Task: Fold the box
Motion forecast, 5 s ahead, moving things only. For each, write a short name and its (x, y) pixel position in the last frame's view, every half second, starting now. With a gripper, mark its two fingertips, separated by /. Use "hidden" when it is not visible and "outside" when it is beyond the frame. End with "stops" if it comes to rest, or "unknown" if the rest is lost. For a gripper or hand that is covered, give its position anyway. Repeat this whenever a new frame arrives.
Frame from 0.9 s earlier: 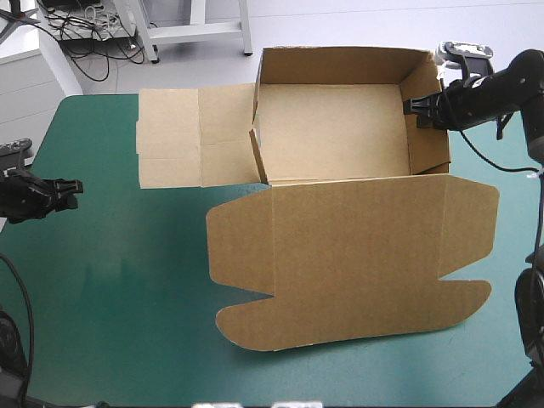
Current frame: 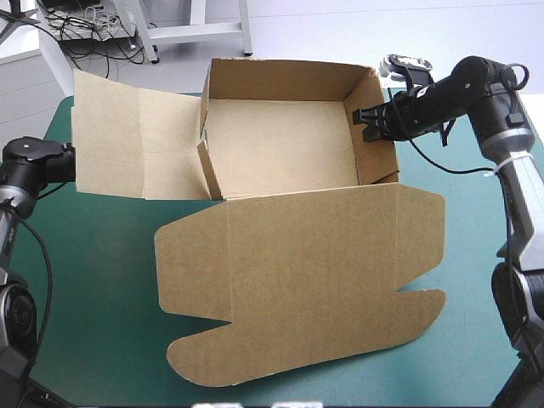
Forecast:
brown cardboard box: (280, 217) (279, 227) (257, 241) (237, 251) (233, 257) (239, 260) (253, 261) (273, 265) (273, 277) stops
left gripper: (119, 160)/(119, 165) (179, 150)/(179, 155) (181, 150)/(181, 155) (165, 170)/(165, 176) (154, 186)/(153, 191) (156, 190)/(152, 195) (172, 186)/(166, 191) (208, 180)/(202, 183) (220, 194)/(212, 195) (228, 189)/(218, 189) (228, 156)/(219, 158)
right gripper: (362, 135)/(368, 133) (343, 143)/(349, 141) (313, 146)/(319, 144) (289, 153)/(295, 151) (284, 161)/(290, 159) (292, 166)/(299, 164) (311, 170)/(318, 169) (339, 179)/(346, 179) (339, 199)/(350, 198) (334, 193)/(357, 190) (339, 150)/(366, 147)

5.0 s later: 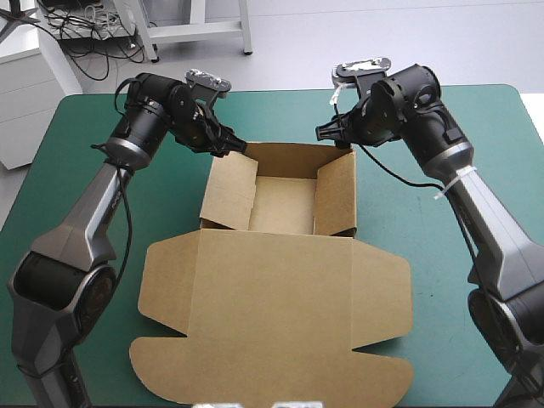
brown cardboard box: (272, 280) (272, 280) (272, 280) (274, 281) (334, 264) (408, 242) (458, 240) (455, 251) stops
left gripper: (228, 153)/(219, 156) (183, 215)/(176, 216) (139, 278)/(133, 276) (104, 337)/(99, 335) (105, 354)/(99, 351) (105, 359)/(100, 356) stops
right gripper: (339, 146)/(367, 143) (339, 168)/(360, 166) (339, 189)/(352, 188) (338, 206)/(346, 205) (404, 187)/(410, 186) (487, 169)/(493, 170) (542, 189)/(542, 192) (542, 185)/(542, 193) (528, 215)/(538, 222) (514, 244)/(533, 250) (498, 281)/(525, 286)

